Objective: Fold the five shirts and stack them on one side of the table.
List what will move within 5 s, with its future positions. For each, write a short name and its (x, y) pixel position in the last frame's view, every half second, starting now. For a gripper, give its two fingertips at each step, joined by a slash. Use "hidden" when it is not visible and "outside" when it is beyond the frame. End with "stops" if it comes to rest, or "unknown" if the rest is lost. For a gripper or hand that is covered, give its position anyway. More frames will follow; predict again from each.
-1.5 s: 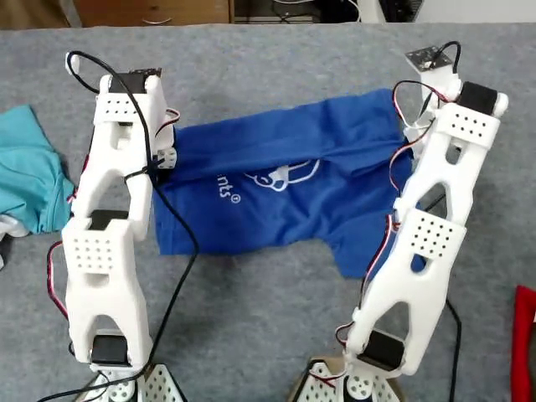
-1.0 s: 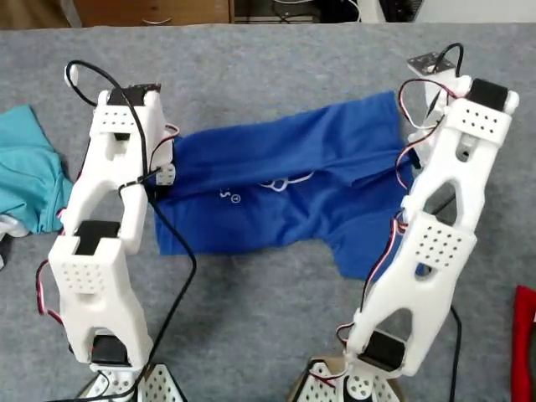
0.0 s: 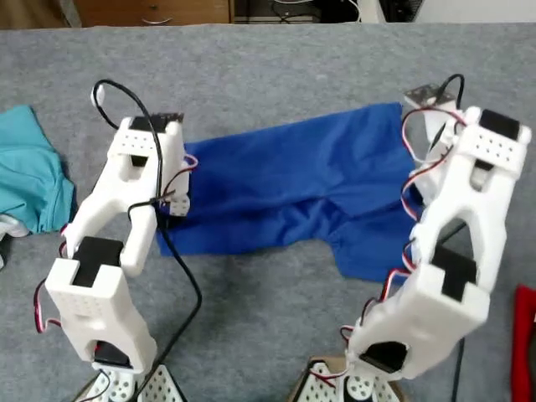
blue shirt: (306, 191) (306, 194) (307, 196) (307, 199) (308, 201) (308, 202) (307, 202) (306, 202) (304, 201) (301, 199) (299, 197)
left gripper: (167, 227)/(172, 227) (165, 231)/(170, 231) (162, 235)/(168, 235) (161, 238)/(166, 238) (161, 238)/(166, 238) (159, 239)/(168, 239) (155, 241)/(172, 243) (152, 243)/(177, 247) (163, 205)/(181, 208) (174, 174)/(183, 175) (162, 176)/(169, 176)
right gripper: (421, 214)/(426, 217) (422, 231)/(427, 234) (424, 247)/(428, 250) (425, 262)/(429, 265) (426, 271)/(430, 274) (426, 275)/(433, 280) (426, 274)/(438, 281) (426, 272)/(444, 283) (399, 226)/(416, 227) (377, 183)/(388, 177) (385, 168)/(395, 163)

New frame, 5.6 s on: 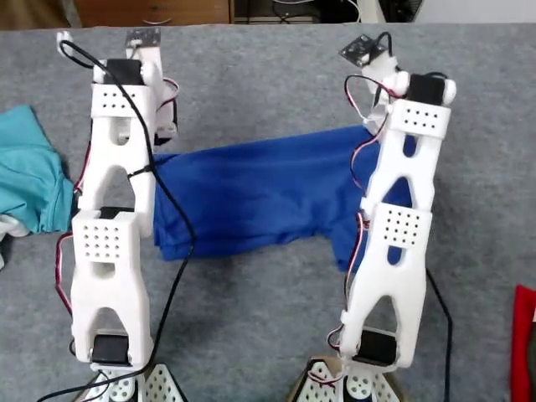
blue shirt: (299, 196) (298, 195) (298, 195) (298, 195) (298, 195) (297, 195) (297, 195) (297, 195) (297, 196) (296, 195) (289, 192)
left gripper: (150, 149)/(157, 149) (176, 192)/(184, 193) (168, 230)/(176, 232) (158, 235)/(166, 237) (147, 235)/(156, 236) (137, 235)/(145, 235) (135, 237)/(144, 237) stops
right gripper: (388, 151)/(397, 147) (404, 157)/(413, 153) (400, 198)/(406, 190) (383, 253)/(386, 238) (382, 263)/(386, 245) (381, 274)/(385, 252) (379, 279)/(383, 259) (377, 283)/(380, 265) (378, 279)/(379, 273) (381, 268)/(383, 263) (387, 236)/(389, 231)

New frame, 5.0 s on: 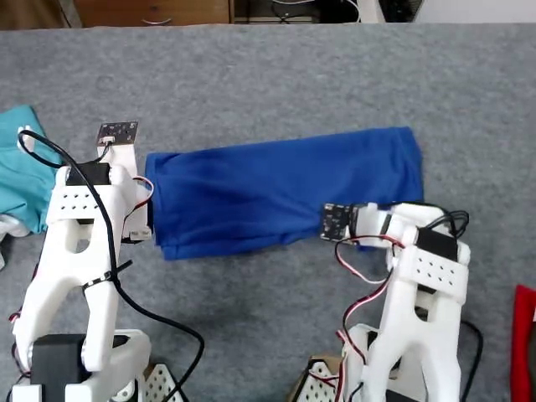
blue shirt: (289, 192) (287, 191) (284, 191) (282, 190) (282, 190) (282, 190) (283, 190) (283, 190) (284, 191) (302, 186) (325, 180)
left gripper: (136, 240)/(144, 240) (133, 237)/(142, 237) (131, 235)/(139, 235) (129, 233)/(137, 233) (129, 233)/(137, 233) (129, 215)/(142, 214) (153, 212)/(179, 208) (162, 211)/(178, 208) (170, 210)/(178, 208) (216, 195)/(222, 195) (271, 178)/(277, 179)
right gripper: (387, 236)/(389, 231) (384, 216)/(385, 211) (382, 197)/(382, 191) (380, 180)/(380, 167) (380, 178)/(381, 124) (386, 198)/(390, 151) (397, 215)/(416, 172) (400, 216)/(419, 172) (403, 216)/(422, 173) (430, 233)/(453, 200) (463, 254)/(492, 234)

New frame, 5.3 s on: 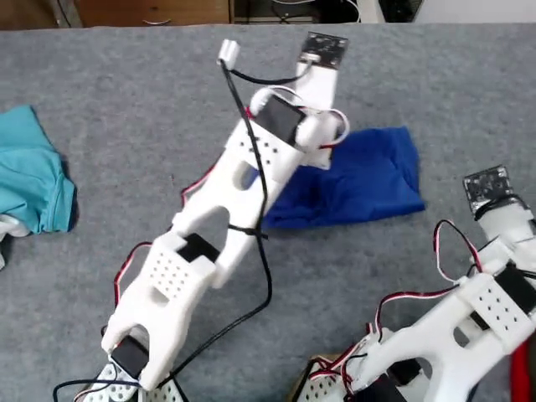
blue shirt: (339, 177) (351, 172) (361, 168) (362, 173) (363, 177) (363, 177) (363, 178) (310, 178) (258, 178) (242, 177) (236, 176)
left gripper: (304, 168)/(310, 169) (344, 167)/(352, 168) (371, 161)/(382, 161) (343, 137)/(365, 130) (315, 112)/(348, 99) (296, 162)/(318, 156) (296, 175)/(302, 176) (247, 170)/(254, 171) (198, 165)/(205, 166) (157, 160)/(174, 157) (117, 154)/(149, 147)
right gripper: (482, 266)/(515, 254) (507, 273)/(526, 262) (522, 274)/(534, 263) (502, 250)/(526, 238) (482, 226)/(518, 214) (480, 178)/(514, 169) (493, 181)/(526, 181) (492, 182)/(524, 182) (490, 184)/(523, 184) (413, 184)/(445, 178) (318, 184)/(347, 169)

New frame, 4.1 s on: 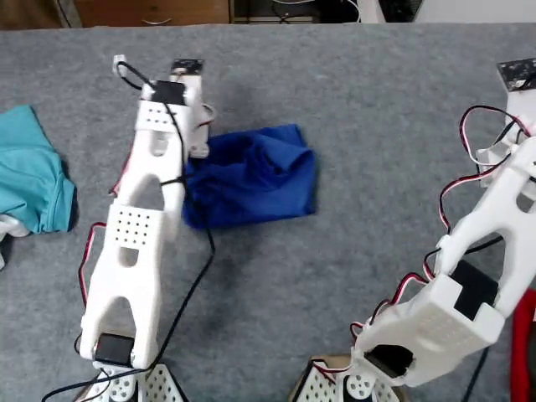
blue shirt: (247, 178) (241, 177) (234, 176) stops
left gripper: (188, 164)/(195, 165) (149, 159)/(169, 155) (110, 153)/(143, 145) (55, 184)/(100, 169) (49, 187)/(92, 171) stops
right gripper: (490, 184)/(523, 184) (394, 184)/(425, 176) (299, 184)/(328, 167) (237, 181)/(265, 162) (235, 178)/(260, 159) (247, 171)/(270, 155) (246, 171)/(268, 156) (245, 172)/(267, 156) (246, 172)/(268, 156) (253, 168)/(275, 153) (252, 170)/(274, 154)

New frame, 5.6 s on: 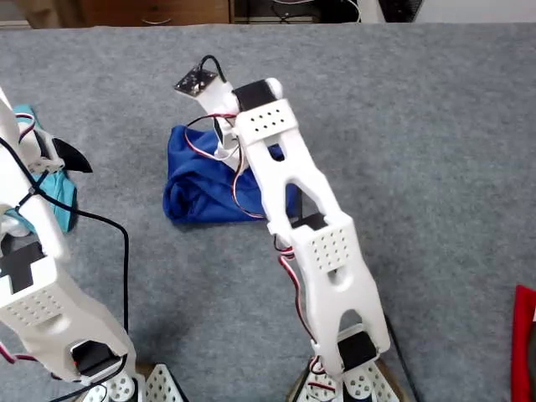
left gripper: (49, 188)/(93, 173) (50, 188)/(93, 173) (51, 190)/(94, 175) (51, 190)/(95, 175) (54, 189)/(98, 175) (76, 182)/(121, 171) (154, 152)/(203, 146) (174, 154)/(212, 152) (165, 150)/(183, 148) (161, 148)/(189, 145) (154, 142)/(187, 141)
right gripper: (249, 173)/(271, 157) (250, 174)/(267, 161) (256, 172)/(263, 167) (270, 188)/(275, 184) (279, 213)/(285, 209) (294, 204)/(309, 195) (329, 163)/(350, 155) (329, 143)/(352, 137) (321, 142)/(343, 134) (288, 147)/(310, 137) (263, 154)/(286, 142)

